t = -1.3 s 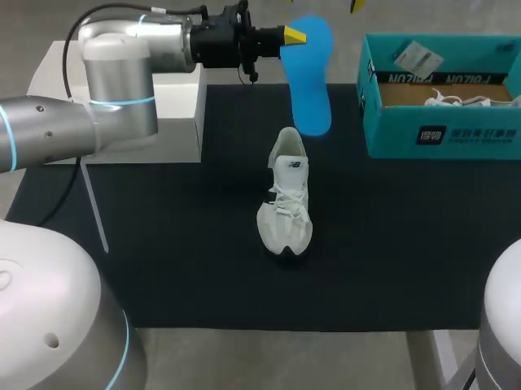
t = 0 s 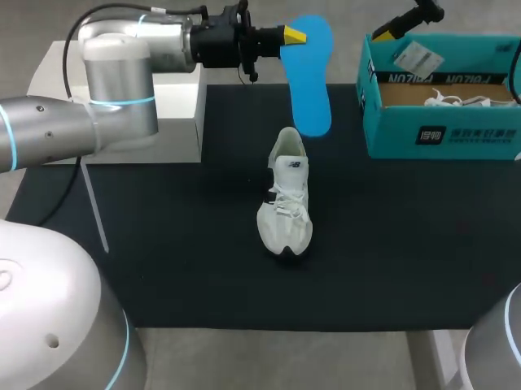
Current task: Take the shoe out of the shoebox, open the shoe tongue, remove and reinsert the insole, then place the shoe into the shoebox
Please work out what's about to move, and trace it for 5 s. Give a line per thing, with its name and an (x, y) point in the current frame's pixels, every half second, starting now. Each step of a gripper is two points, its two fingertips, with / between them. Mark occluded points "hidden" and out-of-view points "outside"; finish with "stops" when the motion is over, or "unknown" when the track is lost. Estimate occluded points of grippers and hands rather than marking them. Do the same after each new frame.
blue and black insole: (308, 71) (308, 71) (308, 71) (308, 71) (308, 71) (306, 67) (303, 60) (305, 59) (302, 45) (312, 27) (314, 16)
robot's left gripper: (305, 43)/(305, 42) (305, 43)/(305, 42) (305, 43)/(305, 42) (305, 43)/(305, 42) (305, 43)/(305, 42) (305, 43)/(305, 42) (298, 24)/(298, 23) (299, 24)/(299, 24) (299, 18)/(300, 19) (310, 10)/(311, 12) (310, 14)/(310, 16)
robot's right gripper: outside/(367, 37) (342, 0)/(361, 41) (355, 22)/(355, 60) (359, 24)/(355, 59) (363, 36)/(363, 71) (364, 32)/(364, 67) stops

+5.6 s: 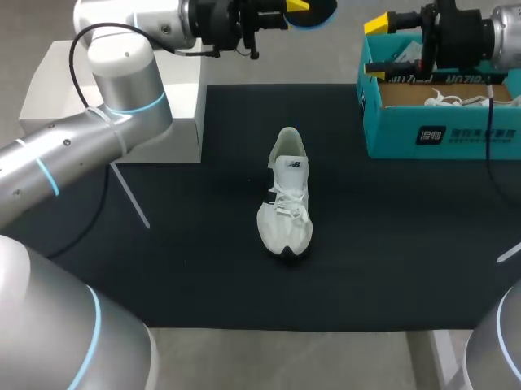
blue and black insole: (313, 6) (318, 23) (323, 34) (329, 41) (337, 40) (336, 41) (337, 36) (337, 32) (337, 29) (335, 28) (333, 26)
robot's left gripper: (309, 11)/(309, 13) (316, 30)/(316, 32) (320, 48)/(320, 49) (326, 53)/(325, 54) (333, 53)/(333, 54) (332, 55)/(331, 63) (316, 31)/(311, 67) (297, 35)/(295, 75) (233, 68)/(226, 106) (152, 58)/(138, 97) (82, 42)/(62, 80)
robot's right gripper: (364, 32)/(363, 67) (364, 32)/(363, 67) (361, 28)/(361, 64) (348, 35)/(348, 53) (340, 42)/(340, 52) (340, 48)/(340, 50) (342, 47)/(342, 49) (343, 38)/(344, 39) (343, 32)/(344, 33) stops

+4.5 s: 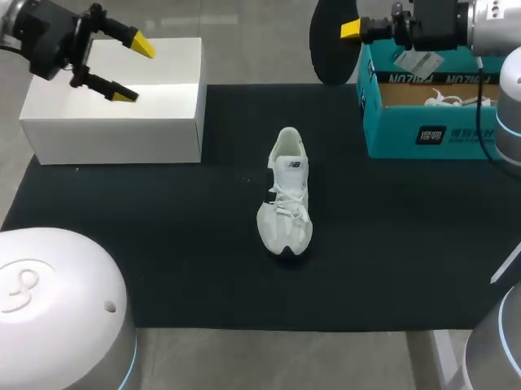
blue and black insole: (335, 28) (333, 26) (331, 24) (330, 22) (318, 20) (300, 22) (291, 25) (286, 40) (278, 63) (284, 73) (290, 82)
robot's left gripper: (152, 58)/(138, 97) (82, 42)/(62, 80) (85, 45)/(62, 84) stops
robot's right gripper: (341, 33)/(341, 34) (339, 32)/(340, 33) (338, 28)/(339, 29) (335, 26)/(336, 27) (327, 26)/(328, 26) (307, 28)/(308, 28) (297, 38)/(297, 38) (295, 46)/(295, 46) (283, 86)/(284, 86) (296, 107)/(297, 106) (299, 108)/(300, 108)

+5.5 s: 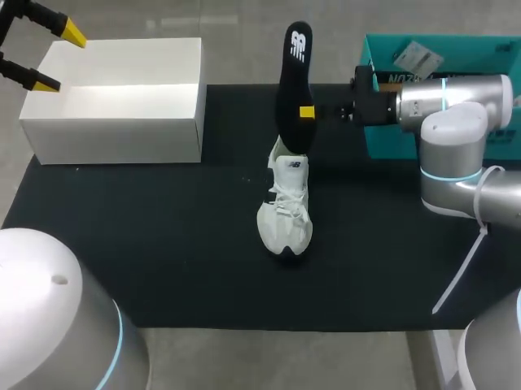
blue and black insole: (296, 92) (293, 106) (291, 121) (291, 131) (292, 137) (293, 135) (292, 137) (290, 149) (290, 150) (289, 159) (288, 166)
robot's right gripper: (300, 113)/(301, 113) (296, 124)/(296, 124) (293, 141)/(293, 141) (294, 158)/(295, 158) (293, 161)/(295, 162) (301, 137)/(301, 137) (297, 153)/(297, 153) (296, 152)/(299, 152) (298, 138)/(299, 138) (295, 150)/(296, 150) (293, 162)/(293, 162)

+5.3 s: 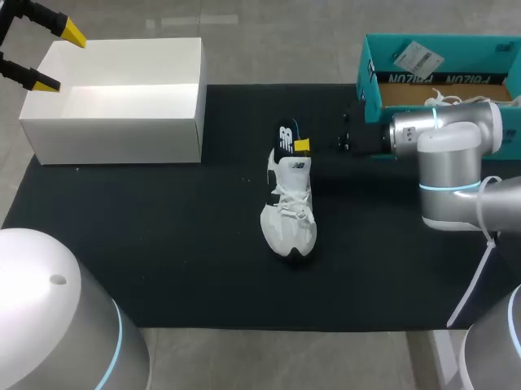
blue and black insole: (288, 168) (287, 174) (287, 183) (287, 183) (287, 190) stops
robot's right gripper: (294, 148)/(296, 148) (293, 151)/(294, 151) (293, 162)/(294, 162) (292, 147)/(295, 148) (292, 157)/(292, 157) (291, 163)/(293, 164) (286, 155)/(296, 157) (291, 148)/(300, 149) (299, 140)/(300, 140) (302, 127)/(302, 127) (302, 126)/(302, 126)

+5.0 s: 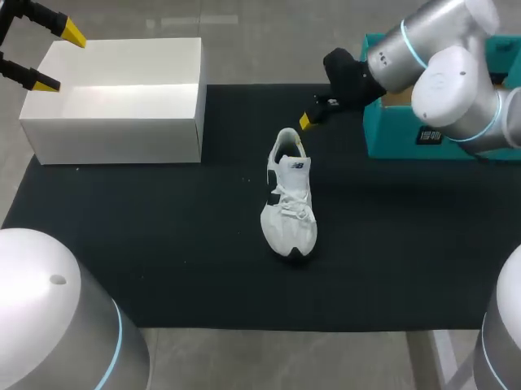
robot's right gripper: (302, 126)/(302, 126) (294, 132)/(294, 132) (294, 132)/(294, 132) (285, 150)/(285, 150) (293, 165)/(293, 165) (290, 173)/(290, 173) (288, 161)/(288, 161) (286, 167)/(287, 167) (291, 175)/(291, 175) (286, 175)/(287, 175) (288, 161)/(288, 161)

